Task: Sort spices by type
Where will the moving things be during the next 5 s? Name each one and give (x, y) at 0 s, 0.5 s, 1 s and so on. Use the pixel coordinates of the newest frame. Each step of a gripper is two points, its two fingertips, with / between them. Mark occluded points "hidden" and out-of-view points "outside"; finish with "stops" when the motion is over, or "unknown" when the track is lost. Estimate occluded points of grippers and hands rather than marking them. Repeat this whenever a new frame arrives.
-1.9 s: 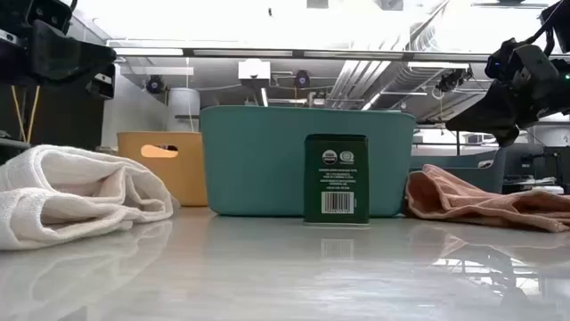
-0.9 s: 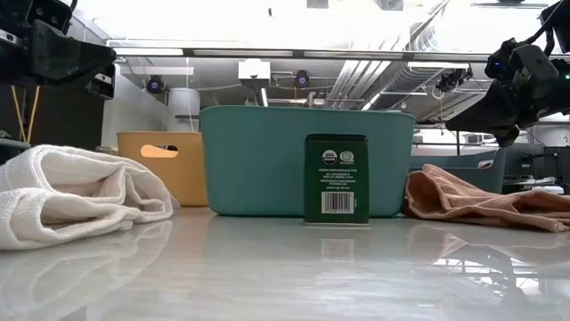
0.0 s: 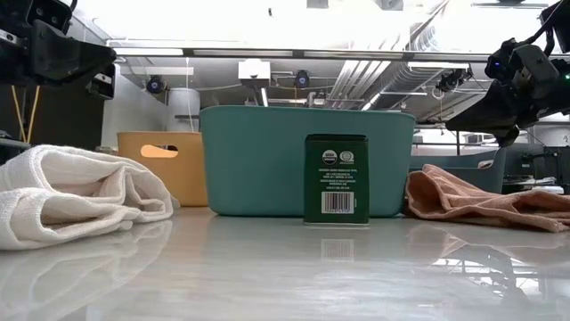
robot's right gripper: (447, 126)/(447, 126) (447, 126)/(447, 126) (434, 70)/(434, 70) (434, 45)/(434, 45) outside outside outside outside stops

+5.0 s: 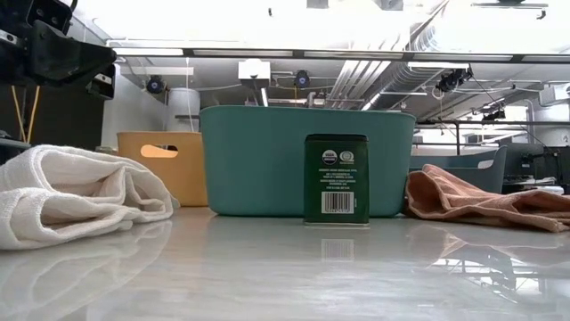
dark spice jar with brown cap: hidden hidden hidden hidden hidden hidden hidden (405, 85) (433, 133) (444, 165) (434, 172)
robot's right gripper: outside outside outside outside outside outside outside (409, 80)/(435, 80) (440, 135)/(465, 133) (441, 165)/(464, 160) (426, 159)/(458, 155)

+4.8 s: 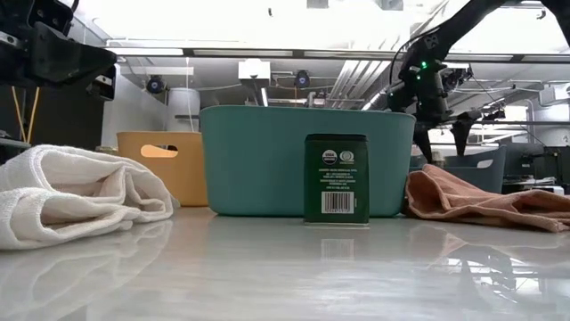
robot's left gripper: (114, 60)/(114, 60) (114, 60)/(114, 60) (114, 60)/(114, 60) outside outside outside outside outside outside outside outside
robot's right gripper: (430, 163)/(460, 158) (414, 139)/(444, 138) (310, 70)/(333, 90) (329, 35)/(349, 54) (434, 78)/(434, 78) (422, 67)/(423, 69) (399, 45)/(403, 61) (379, 29)/(384, 51) stops

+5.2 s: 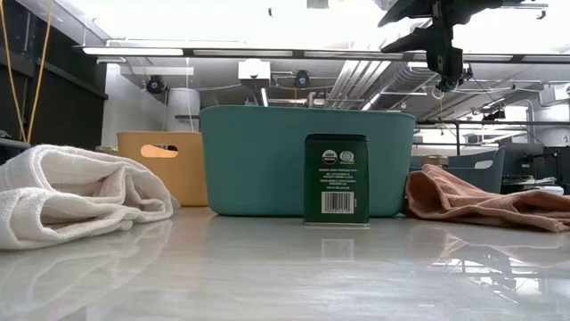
spice jar with light label: hidden hidden hidden (29, 32) (242, 45) (341, 85) (352, 91) (344, 97) (343, 100) (346, 97) (348, 88)
robot's left gripper: outside outside outside (9, 1)/outside (248, 38)/(253, 24) (333, 92)/(346, 84) (333, 89)/(344, 83) (327, 97)/(335, 95) (327, 98)/(333, 97) (328, 98)/(334, 96) (332, 82)/(336, 80)
robot's right gripper: (378, 26)/(382, 48) (378, 26)/(382, 48) outside/(372, 23) outside outside outside (381, 29)/(390, 39) (366, 76)/(371, 77) (353, 68)/(357, 67) (353, 68)/(355, 66) (351, 64)/(354, 63)

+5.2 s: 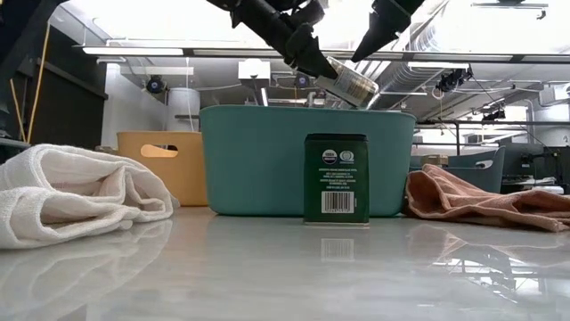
spice jar with light label: (347, 83) (348, 78) (354, 75) (356, 70) (356, 70) (354, 73) (357, 79) (381, 98) (406, 117) (406, 139) (405, 160)
robot's left gripper: (331, 79)/(334, 77) (333, 75)/(334, 74) (338, 70)/(338, 70) (339, 67)/(338, 69) (339, 67)/(338, 70) (338, 67)/(338, 70) (333, 68)/(335, 75) (305, 79)/(306, 86) (269, 80)/(273, 63) (254, 65)/(264, 43) (249, 64)/(259, 46)
robot's right gripper: (352, 61)/(353, 59) (352, 60)/(354, 58) (352, 63)/(352, 60) (351, 71)/(347, 70) (346, 82)/(343, 76) (345, 76)/(343, 72) (345, 77)/(345, 72) (374, 94)/(374, 89) (392, 115)/(407, 118) (382, 140)/(403, 143) (387, 157)/(410, 159)

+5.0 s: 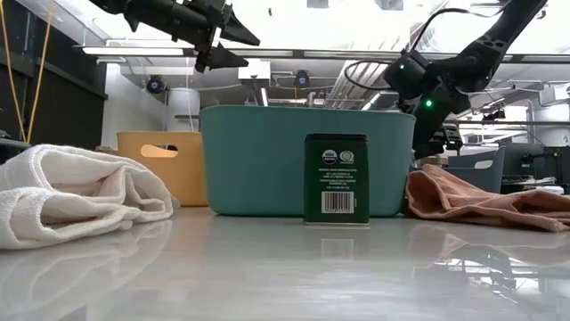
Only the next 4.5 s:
spice jar with light label: (405, 160) hidden (410, 174) stops
robot's left gripper: (249, 64)/(259, 46) (247, 68)/(257, 51) (247, 69)/(257, 52) (246, 69)/(256, 55) (244, 71)/(256, 57) (243, 71)/(256, 57) (243, 71)/(256, 57) (243, 71)/(256, 57) (240, 78)/(252, 64) (239, 79)/(252, 66)
robot's right gripper: (387, 157)/(410, 159) (386, 166)/(413, 168) (384, 155)/(411, 155) (382, 115)/(405, 121) (392, 138)/(392, 139) (380, 151)/(380, 151) (397, 163)/(397, 163) (405, 159)/(405, 159) (412, 158)/(412, 158) (410, 160)/(410, 160)

